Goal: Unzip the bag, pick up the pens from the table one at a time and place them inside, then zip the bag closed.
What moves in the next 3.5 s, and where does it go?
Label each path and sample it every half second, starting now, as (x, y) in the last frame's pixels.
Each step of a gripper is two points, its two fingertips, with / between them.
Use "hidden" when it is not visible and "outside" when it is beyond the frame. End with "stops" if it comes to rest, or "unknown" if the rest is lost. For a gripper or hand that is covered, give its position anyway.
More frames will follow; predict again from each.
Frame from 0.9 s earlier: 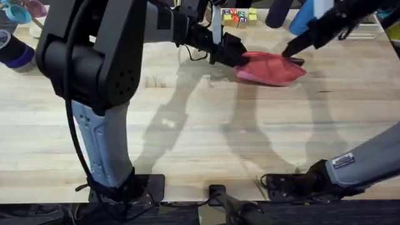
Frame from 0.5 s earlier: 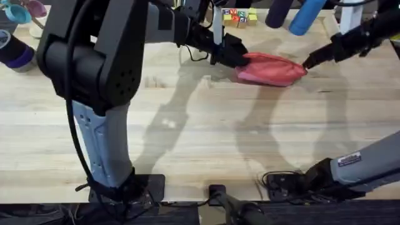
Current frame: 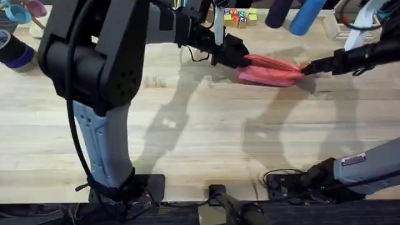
pink zippered pouch: (271, 70) (269, 71) (266, 70) stops
robot's left gripper: (251, 59)/(251, 59) (251, 60)/(251, 60) (244, 57)/(244, 57) (245, 47)/(247, 68) (244, 42)/(248, 63) (224, 18)/(238, 43) (196, 5)/(218, 36) (171, 5)/(209, 17)
robot's right gripper: (307, 71)/(307, 71) (303, 74)/(304, 74) (301, 74)/(320, 71) (306, 50)/(332, 36) (312, 48)/(343, 29) (318, 43)/(353, 28) (318, 47)/(350, 42) (327, 44)/(365, 38)

